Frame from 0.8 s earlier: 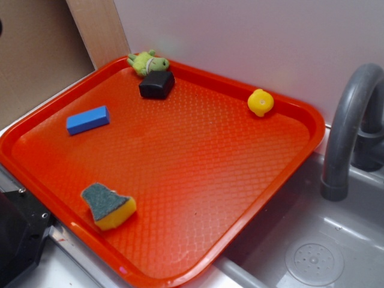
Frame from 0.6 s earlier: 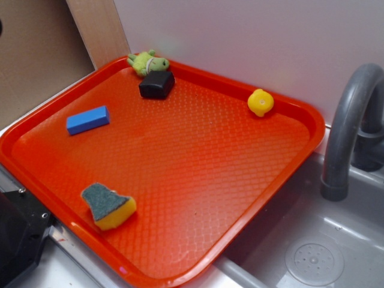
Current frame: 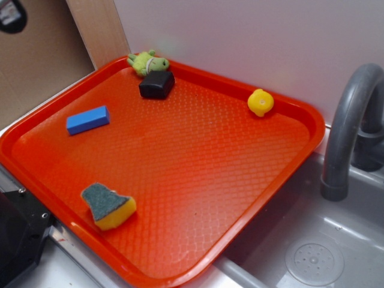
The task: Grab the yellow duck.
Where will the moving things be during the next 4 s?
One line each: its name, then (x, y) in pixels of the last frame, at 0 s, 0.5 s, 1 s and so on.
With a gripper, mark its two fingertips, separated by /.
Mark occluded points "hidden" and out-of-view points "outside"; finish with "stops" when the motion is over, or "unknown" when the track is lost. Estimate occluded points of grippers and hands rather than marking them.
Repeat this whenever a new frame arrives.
yellow rubber duck: (260, 103) (260, 103) (260, 103) (260, 103) (260, 103) hidden hidden hidden (141, 23)
robot's right gripper: outside/(18, 25) (60, 19)/(92, 22) (133, 39)/(167, 44) (192, 68)/(228, 75) (235, 84)/(272, 90) (247, 102)/(281, 111) (252, 104)/(275, 111) (210, 84)/(235, 87) (138, 27)/(166, 23)

